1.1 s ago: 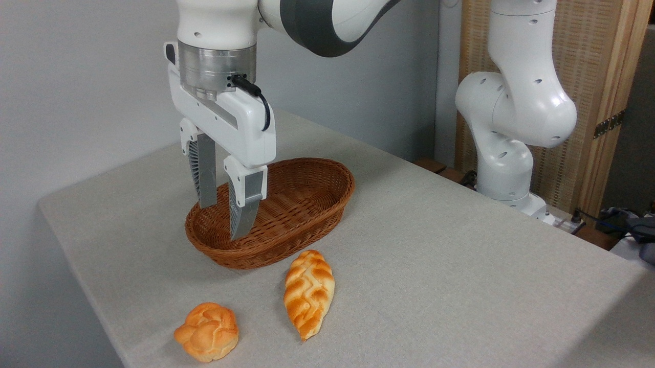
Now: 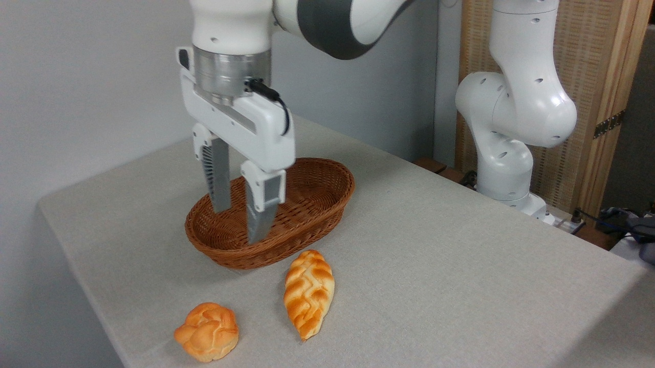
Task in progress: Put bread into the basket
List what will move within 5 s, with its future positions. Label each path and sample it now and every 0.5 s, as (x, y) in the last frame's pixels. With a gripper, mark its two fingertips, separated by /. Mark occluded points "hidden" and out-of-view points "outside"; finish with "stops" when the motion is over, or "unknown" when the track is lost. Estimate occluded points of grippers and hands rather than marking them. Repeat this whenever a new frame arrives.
round knotted bread roll: (208, 332) (208, 332) (208, 332) (204, 326) (202, 318) (201, 319) (209, 281) (217, 242) (226, 211) (238, 208) (252, 219)
robot gripper: (220, 213)/(253, 244) (216, 253)/(250, 286) (199, 300)/(231, 336) (193, 314)/(221, 348) (193, 311)/(218, 343) (193, 311)/(215, 340) (203, 273)/(221, 299) (212, 236)/(227, 258) (222, 205)/(235, 224) (234, 202)/(246, 221) (234, 201)/(253, 226)

